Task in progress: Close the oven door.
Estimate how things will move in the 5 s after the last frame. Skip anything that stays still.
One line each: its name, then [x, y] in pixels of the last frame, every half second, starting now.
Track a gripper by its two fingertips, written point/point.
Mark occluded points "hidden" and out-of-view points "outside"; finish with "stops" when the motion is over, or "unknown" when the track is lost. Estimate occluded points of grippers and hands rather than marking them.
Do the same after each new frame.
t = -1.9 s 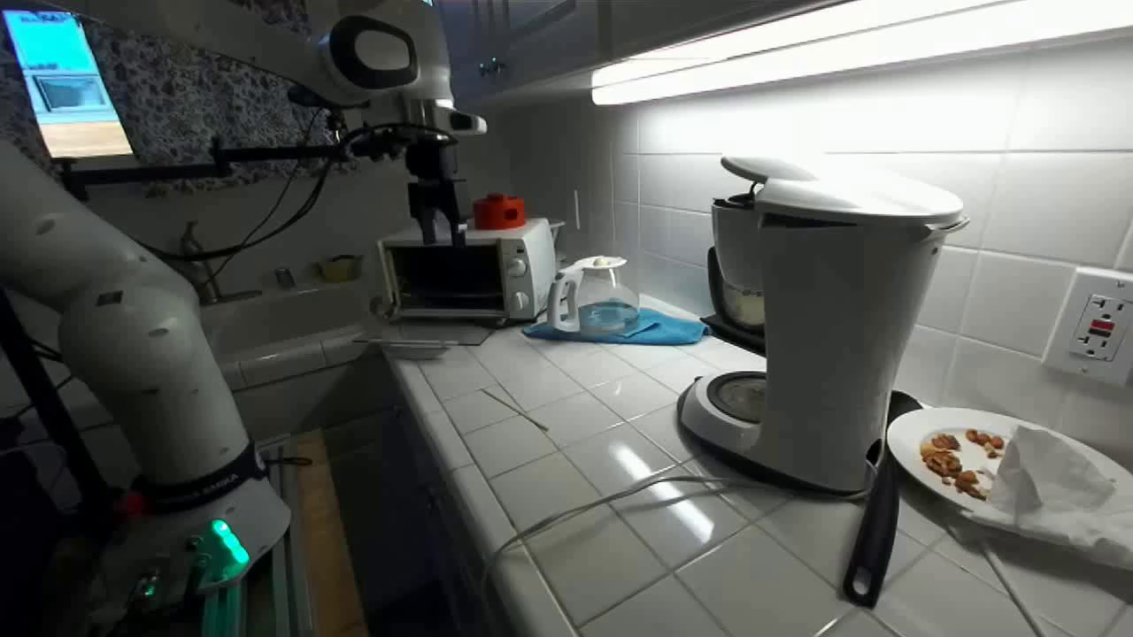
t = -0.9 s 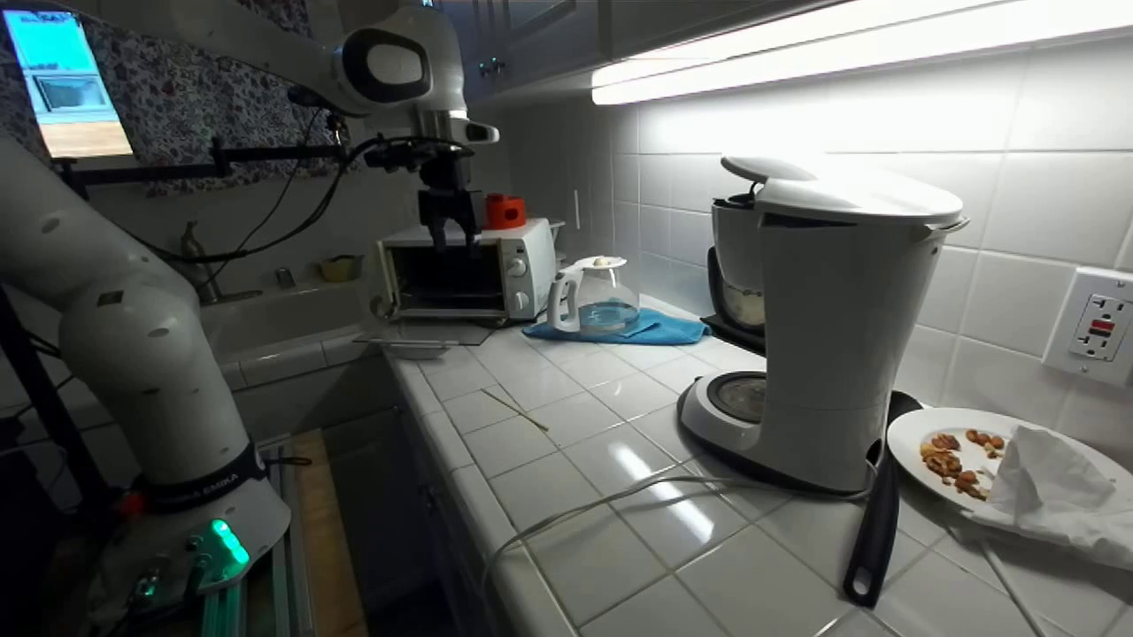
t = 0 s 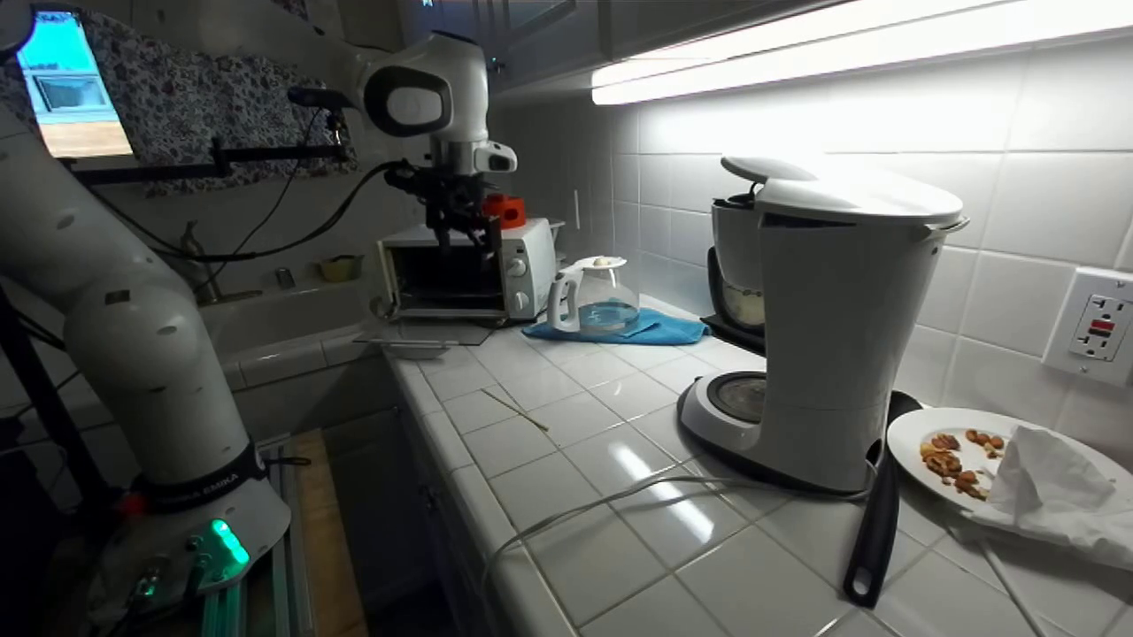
gripper: [483, 269]/[447, 255] [480, 272]/[442, 255] [478, 280]/[439, 262] [481, 286]/[442, 266] [482, 300]/[444, 279] [486, 318]/[448, 295] [489, 328]/[452, 303] [489, 339]/[453, 314] [487, 344]/[451, 318] stops

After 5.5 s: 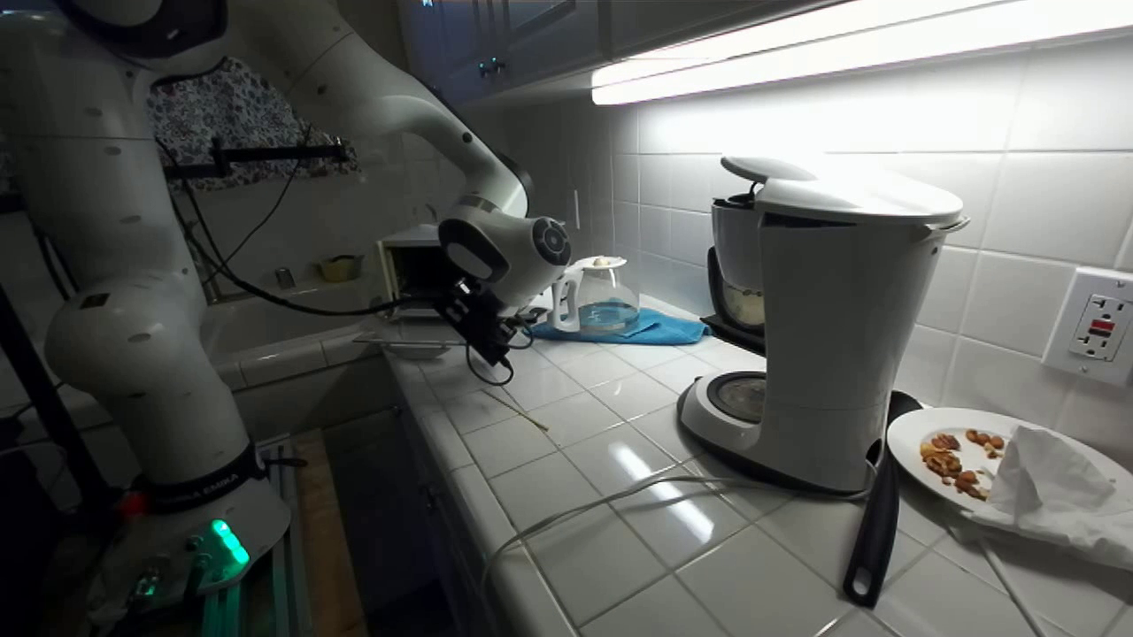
glass toaster oven door: [430, 333] [430, 332] [430, 327] [431, 317] [433, 306] [436, 293] [443, 281] stops
gripper: [480, 346]/[448, 315] [479, 344]/[449, 311] [472, 335]/[445, 300] [467, 327]/[442, 291] [470, 316]/[444, 280] [469, 294]/[444, 258] [470, 272]/[446, 235] [479, 269]/[456, 232] [487, 267]/[463, 233] [486, 259]/[458, 229] [492, 256]/[462, 231]

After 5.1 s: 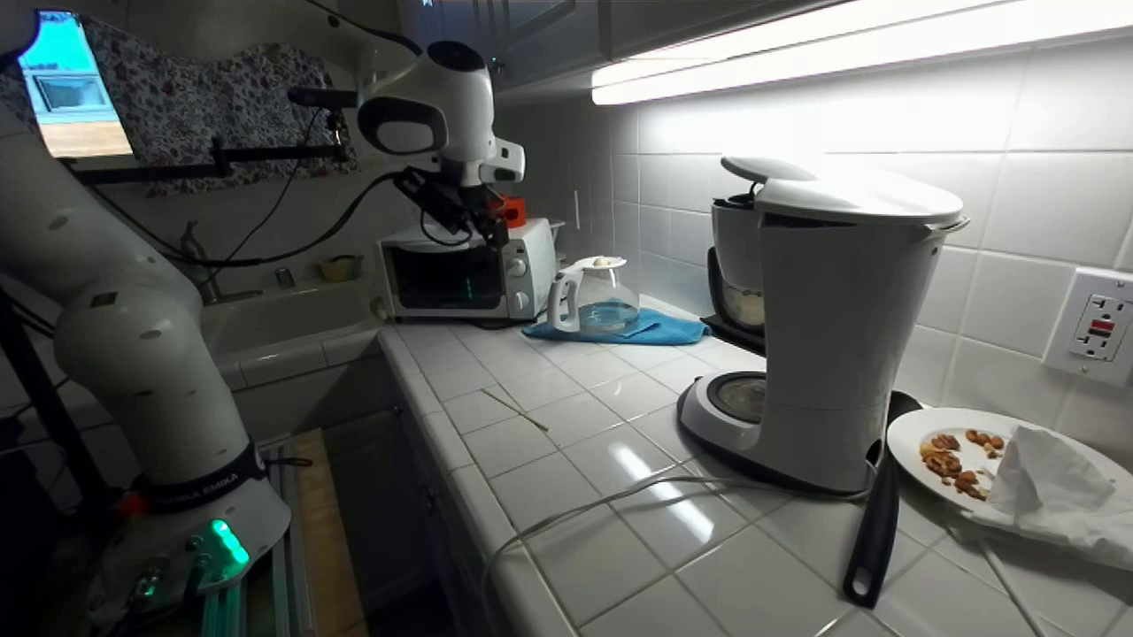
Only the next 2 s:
gripper: [492, 256]/[461, 231] [486, 259]/[457, 236] [469, 267]/[442, 243] [456, 271]/[429, 246] [453, 273]/[425, 251]

